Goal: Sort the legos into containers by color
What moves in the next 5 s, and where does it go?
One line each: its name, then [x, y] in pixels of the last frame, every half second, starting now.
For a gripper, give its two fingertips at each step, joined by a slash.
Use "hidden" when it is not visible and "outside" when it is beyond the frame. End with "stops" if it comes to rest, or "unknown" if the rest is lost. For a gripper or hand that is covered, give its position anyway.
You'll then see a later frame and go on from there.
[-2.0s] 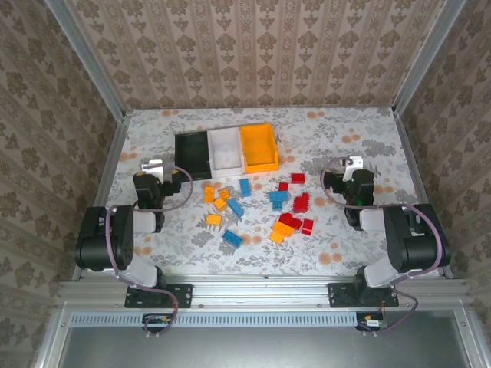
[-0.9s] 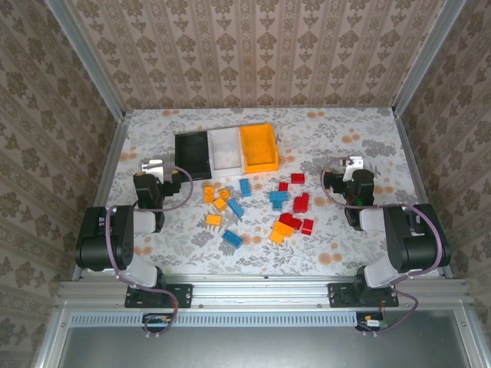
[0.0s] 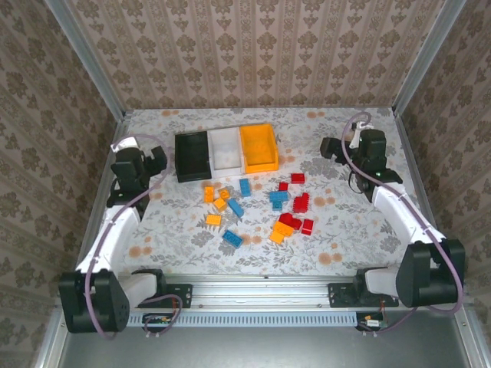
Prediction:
black bin: [193, 156] [193, 156] [193, 156] [193, 156] [193, 156] [193, 156] [193, 156] [203, 155] [215, 153] stops
white bin: [226, 152] [226, 152] [226, 152] [226, 152] [226, 152] [226, 152] [226, 152] [236, 152] [249, 151] stops
orange bin: [259, 148] [259, 148] [259, 148] [259, 148] [259, 148] [259, 148] [259, 148] [270, 149] [283, 150] stops
red lego brick: [298, 178] hidden [298, 178] [298, 178] [298, 175] [287, 158] [259, 147] [267, 149] [279, 158] stops
robot's left gripper: [127, 160]/[155, 150] [164, 187]/[189, 180] [170, 194]/[194, 187] [168, 194]/[192, 187] [168, 194]/[191, 186] [172, 192]/[193, 182] [171, 196]/[192, 185] [169, 196]/[190, 184] [170, 198]/[190, 187] [172, 198]/[192, 187] [191, 200]/[211, 194]
robot's right gripper: [326, 142]/[352, 146] [297, 185]/[322, 187] [289, 178]/[311, 178] [291, 176]/[306, 176] [296, 179]/[307, 179] [276, 150]/[288, 152] [251, 141]/[261, 144] [259, 143]/[270, 146] [275, 145]/[291, 150] [277, 139]/[296, 143] [308, 199]/[328, 201]

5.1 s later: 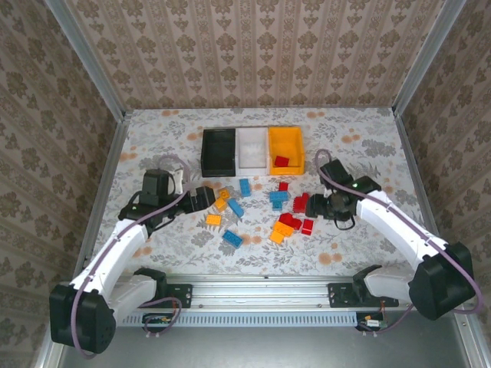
red sloped lego brick: [308, 226] [307, 226] [307, 226] [308, 228] [309, 231] [312, 232] [315, 232] hidden hidden [282, 150] hidden
robot's left gripper: [193, 201]/[213, 196] [190, 205]/[211, 200] [189, 208]/[211, 202] [189, 208]/[211, 202] [190, 209]/[211, 203] [190, 209]/[211, 203] [190, 210]/[211, 204] [190, 208]/[212, 201] [189, 211]/[210, 204] [186, 214]/[208, 207] [184, 213]/[206, 205]
robot's right gripper: [311, 212]/[329, 214] [307, 225]/[323, 227] [303, 225]/[319, 227] [303, 226]/[317, 228] [301, 230]/[319, 232] [309, 231]/[319, 233] [312, 229]/[319, 230] [296, 177]/[304, 178] [280, 152]/[287, 152] [278, 151]/[286, 151] [279, 147]/[292, 147]

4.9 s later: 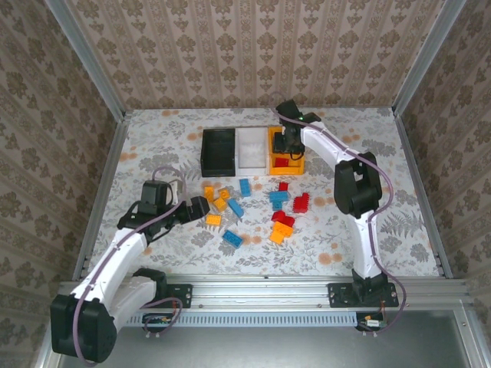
long red lego brick: [305, 202] [305, 202] [305, 202] [305, 202] [306, 203] [309, 205] [310, 206] [305, 186] [296, 153] [291, 149] [288, 152]
robot's left gripper: [185, 213]/[206, 206] [188, 209]/[208, 202] [201, 209]/[222, 203] [198, 209]/[219, 203] [198, 209]/[219, 203] [198, 210]/[219, 204] [198, 211]/[219, 205] [197, 213]/[219, 207] [196, 212]/[217, 206] [188, 213]/[209, 206] [183, 213]/[205, 208]
robot's right gripper: [278, 149]/[288, 150] [301, 171]/[318, 172] [306, 204]/[319, 206] [300, 197]/[312, 198] [303, 196]/[315, 198] [310, 206]/[322, 208] [306, 207]/[317, 208] [309, 197]/[316, 198] [297, 149]/[305, 150] [280, 153]/[288, 153] [277, 153]/[291, 154]

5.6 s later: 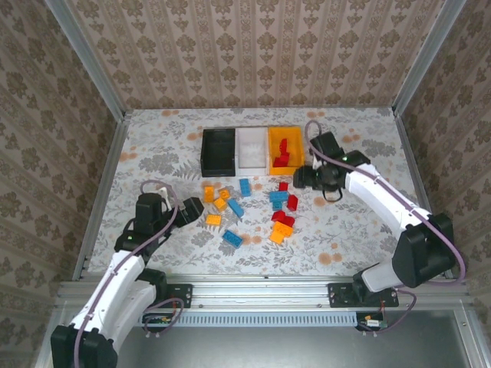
red lego brick: [292, 202] [292, 202] [292, 202] [293, 202] [295, 197] hidden hidden hidden hidden hidden [282, 148]
robot's left gripper: [179, 213]/[199, 203] [184, 212]/[203, 202] [182, 214]/[200, 203] [182, 215]/[200, 203] [182, 215]/[200, 204] [182, 218]/[200, 207] [182, 221]/[200, 209] [190, 228]/[211, 220] [208, 227]/[232, 231] [224, 226]/[246, 238] [226, 230]/[246, 243]
robot's right gripper: [298, 182]/[317, 184] [288, 206]/[304, 209] [284, 204]/[298, 206] [287, 204]/[296, 206] [291, 198]/[300, 200] [289, 181]/[298, 183] [281, 157]/[290, 158] [279, 146]/[287, 147] [280, 153]/[296, 155] [298, 183]/[316, 187] [298, 187]/[316, 192]

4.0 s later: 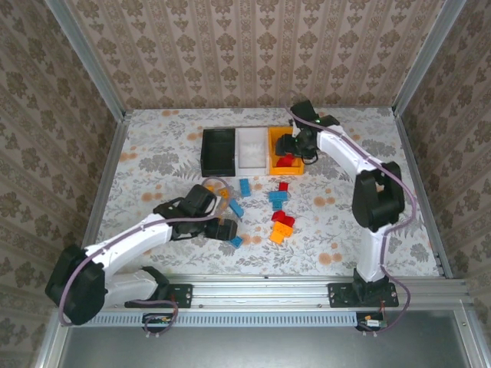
blue lego brick: [232, 238] hidden hidden hidden hidden hidden hidden hidden [249, 159] stops
robot's left gripper: [208, 227]/[232, 231] [224, 226]/[246, 238] [226, 230]/[246, 243] [228, 233]/[242, 242] [228, 225]/[242, 233] [239, 155]/[254, 160] [245, 148]/[259, 153] [244, 146]/[262, 152] [242, 143]/[264, 149] [221, 157]/[245, 163] [205, 202]/[230, 206]
robot's right gripper: [280, 153]/[296, 155] [298, 183]/[316, 187] [298, 187]/[316, 192] [296, 188]/[314, 193] [296, 188]/[314, 193] [296, 191]/[314, 195] [296, 191]/[314, 196] [298, 192]/[317, 197] [298, 193]/[318, 198] [296, 200]/[315, 204] [290, 212]/[308, 215]

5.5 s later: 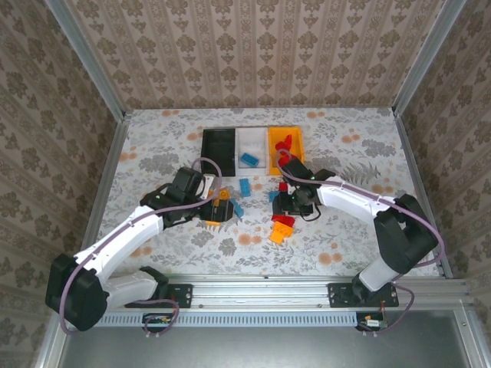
rounded red lego brick: [278, 216] [278, 217] [276, 215] [276, 205] [279, 179] [282, 154] [283, 143] stops
robot's left gripper: [205, 207]/[229, 210] [202, 207]/[226, 210] [200, 208]/[224, 210] [199, 207]/[224, 209] [195, 205]/[220, 206] [192, 211]/[217, 212] [197, 221]/[220, 221] [201, 225]/[222, 227] [205, 219]/[220, 222] [199, 209]/[211, 210] [202, 141]/[214, 139]
robot's right gripper: [277, 211]/[292, 212] [274, 215]/[287, 215] [273, 214]/[281, 214] [277, 204]/[283, 204] [293, 158]/[299, 159] [282, 139]/[288, 140] [277, 139]/[290, 141] [298, 172]/[314, 174] [297, 199]/[313, 202] [290, 199]/[306, 201] [287, 204]/[303, 206]

